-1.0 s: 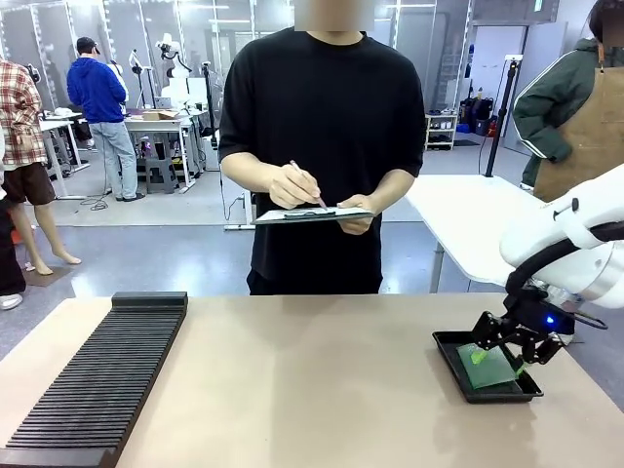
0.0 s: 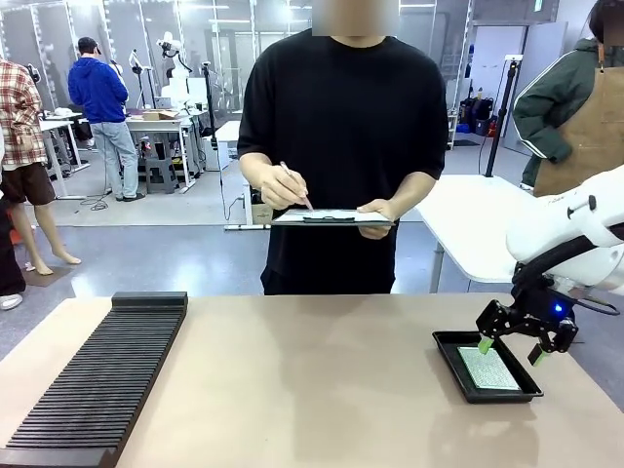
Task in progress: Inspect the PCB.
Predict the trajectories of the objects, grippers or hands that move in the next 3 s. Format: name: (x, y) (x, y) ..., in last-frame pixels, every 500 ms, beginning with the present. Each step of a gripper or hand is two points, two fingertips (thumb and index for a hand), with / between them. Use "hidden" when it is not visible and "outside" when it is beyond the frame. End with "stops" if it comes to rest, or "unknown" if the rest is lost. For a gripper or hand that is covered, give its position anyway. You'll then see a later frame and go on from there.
hand on the left: (301, 182)/(304, 195) (244, 177)/(247, 189) (204, 199)/(207, 208) (201, 202)/(204, 212) (231, 182)/(236, 192) (248, 161)/(256, 173) (250, 137)/(269, 159)
hand on the right: (358, 209)/(359, 225) (350, 209)/(354, 231) (344, 209)/(351, 223) (339, 210)/(346, 224) (343, 206)/(346, 226) (347, 206)/(349, 227) (352, 206)/(352, 223)
robot's right gripper: (529, 362)/(484, 350) (529, 362)/(484, 350) (529, 362)/(484, 350) (544, 328)/(499, 303) (597, 330)/(575, 282) outside outside

